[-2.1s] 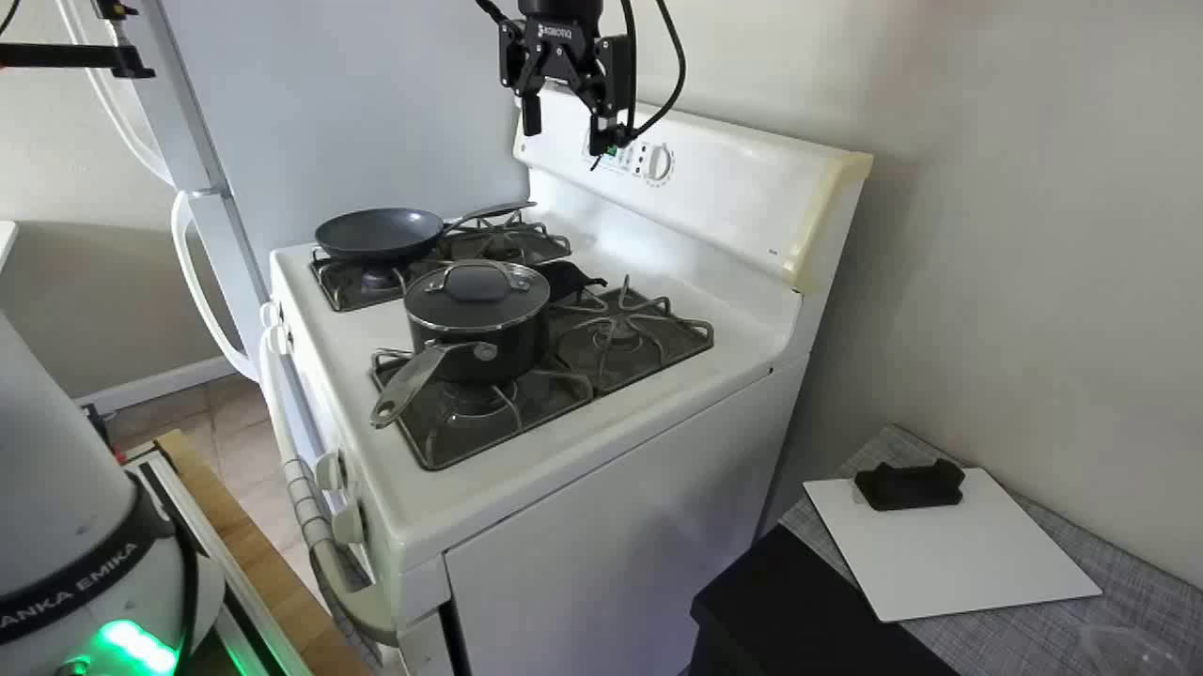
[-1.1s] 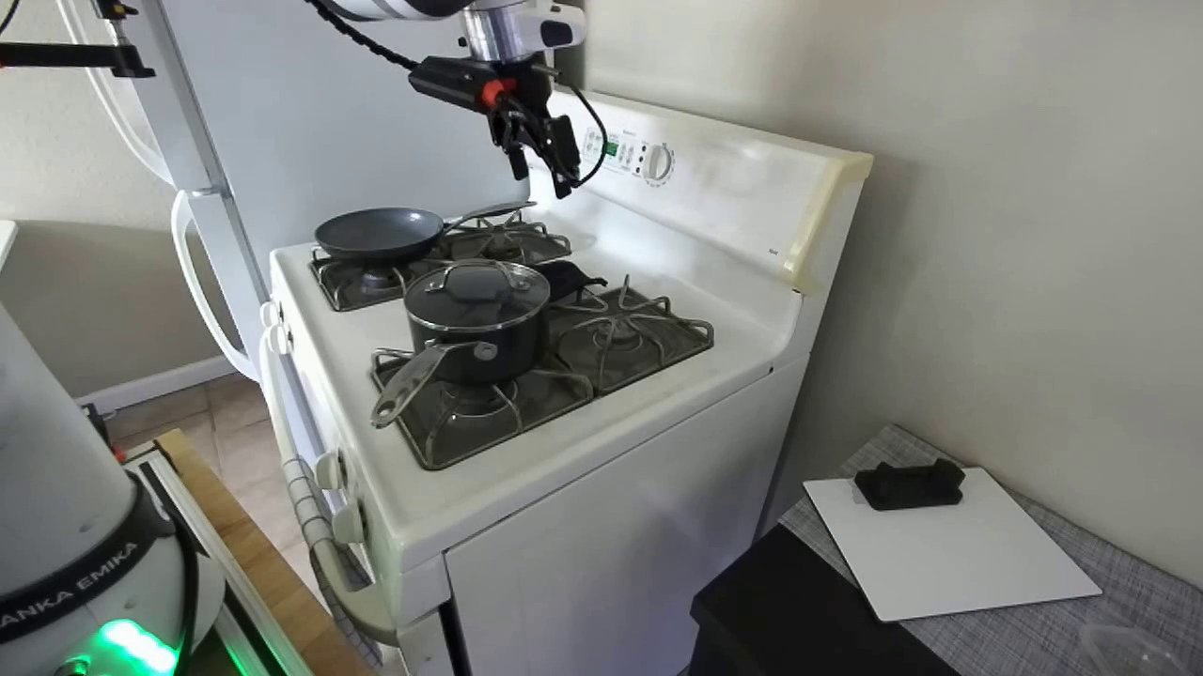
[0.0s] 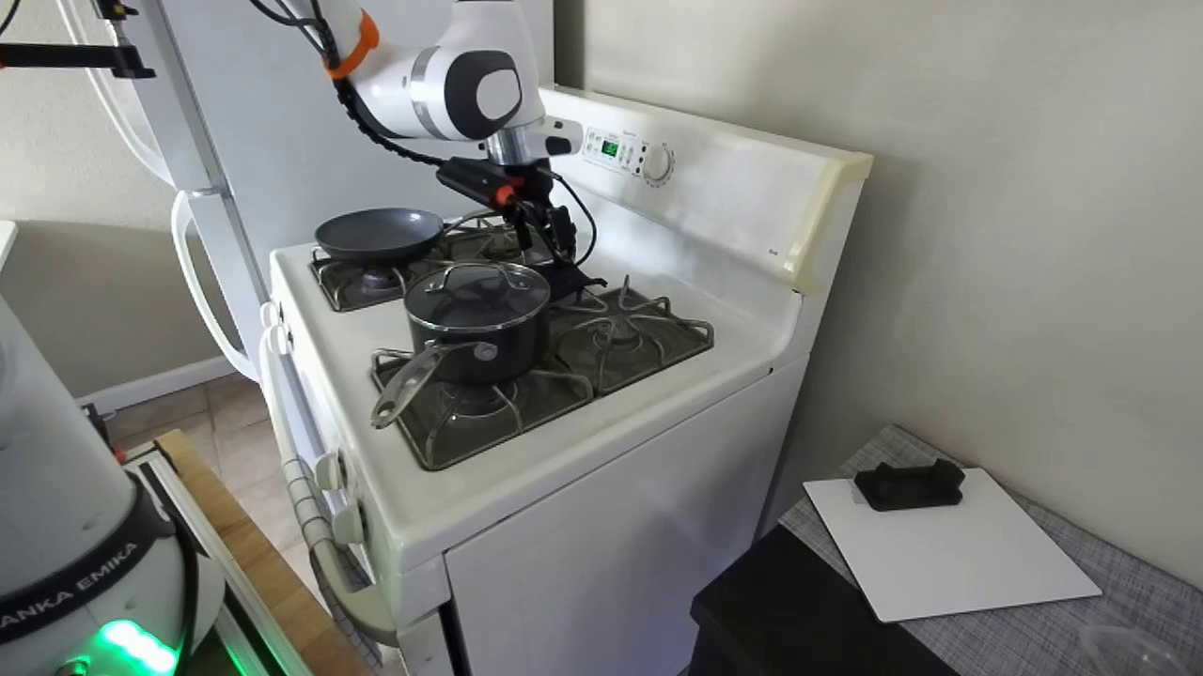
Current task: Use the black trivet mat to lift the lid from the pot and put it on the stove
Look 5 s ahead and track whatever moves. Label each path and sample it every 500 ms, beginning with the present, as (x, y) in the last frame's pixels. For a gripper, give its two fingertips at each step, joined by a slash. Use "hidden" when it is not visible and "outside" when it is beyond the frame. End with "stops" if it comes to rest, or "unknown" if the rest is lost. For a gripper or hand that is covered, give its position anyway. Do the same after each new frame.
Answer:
black trivet mat: (538, 284) (538, 284) (538, 284) (538, 284) (541, 282) (545, 280) (548, 272) (549, 244) (546, 219) (528, 204) (492, 217)
gripper: (561, 267)/(528, 249) (552, 270)/(518, 253) (554, 280)/(521, 265) (561, 289)/(528, 276) (563, 285)/(541, 277) (558, 283)/(554, 281) (555, 265)/(555, 265) (561, 238)/(561, 238) (559, 215)/(559, 215) (540, 199)/(540, 199) (511, 208)/(511, 208)

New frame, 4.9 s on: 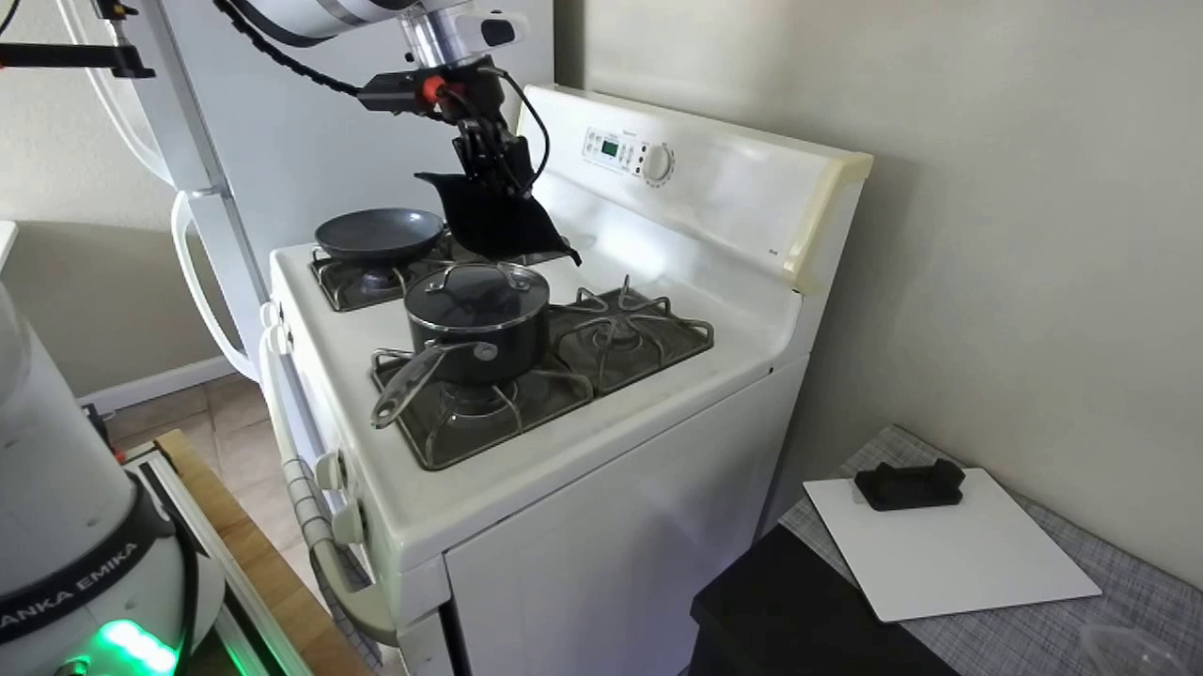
black trivet mat: (494, 218) (480, 214) (481, 242) (484, 272) (485, 285) (485, 285) (485, 285) (488, 282) (491, 278) (495, 272) (496, 267)
gripper: (514, 208)/(514, 208) (503, 203)/(503, 203) (492, 222)/(492, 222) (489, 237)/(489, 237) (494, 246)/(481, 243) (478, 261)/(451, 246) (477, 278)/(454, 252) (477, 289)/(460, 262) (483, 284)/(477, 273) stops

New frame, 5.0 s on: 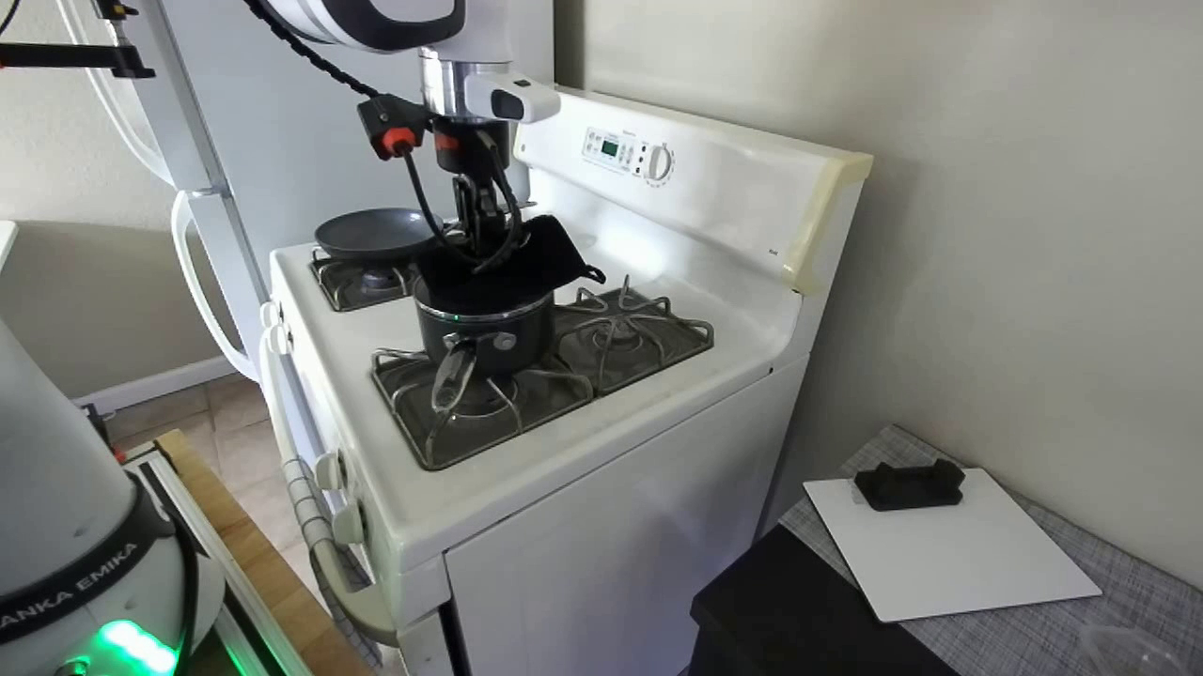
black trivet mat: (496, 267) (502, 245) (511, 199) (518, 162) (541, 172) (548, 206) (549, 240) (550, 255) stops
glass pot lid: (483, 285) (487, 266) (497, 222) (506, 186) (529, 194) (536, 225) (537, 259) (538, 275) stops
gripper: (485, 277)/(482, 271) (489, 259)/(485, 254) (498, 209)/(494, 204) (507, 173)/(502, 168) (534, 190)/(529, 185) (538, 211)/(532, 207) (538, 252)/(534, 247) (542, 266)/(537, 261) (546, 272)/(541, 268) stops

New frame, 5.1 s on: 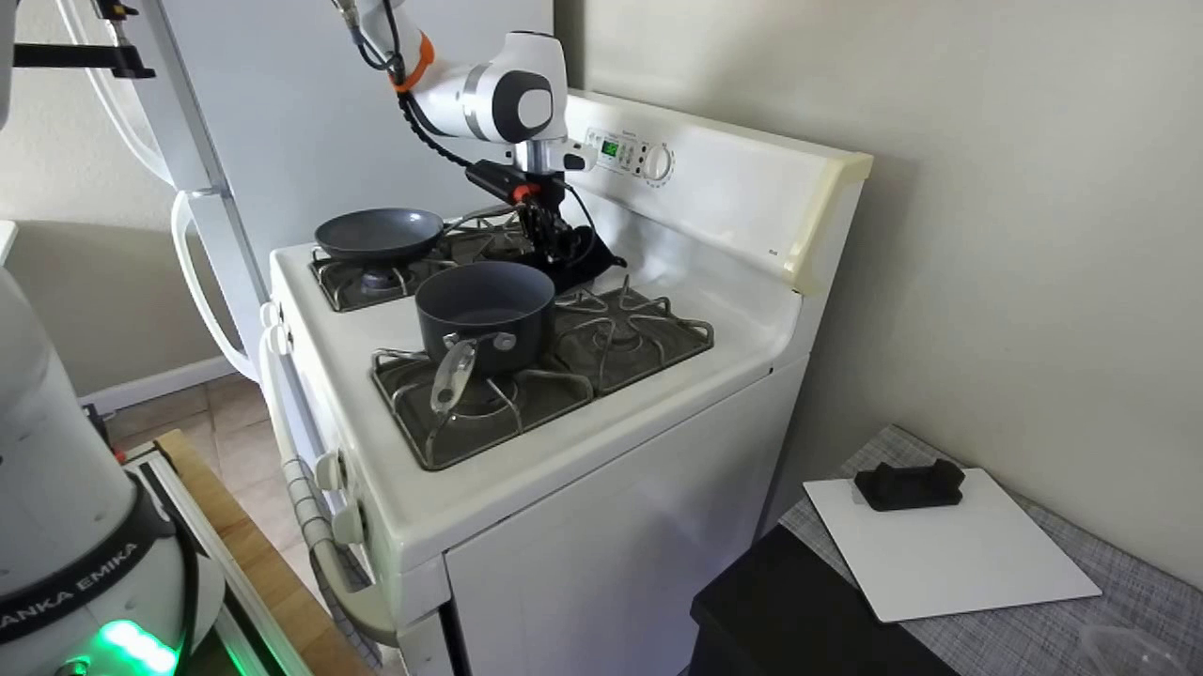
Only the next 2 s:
gripper: (550, 271)/(543, 266) (558, 275)/(535, 259) (565, 258)/(538, 241) (577, 220)/(547, 204) (580, 173)/(547, 155)

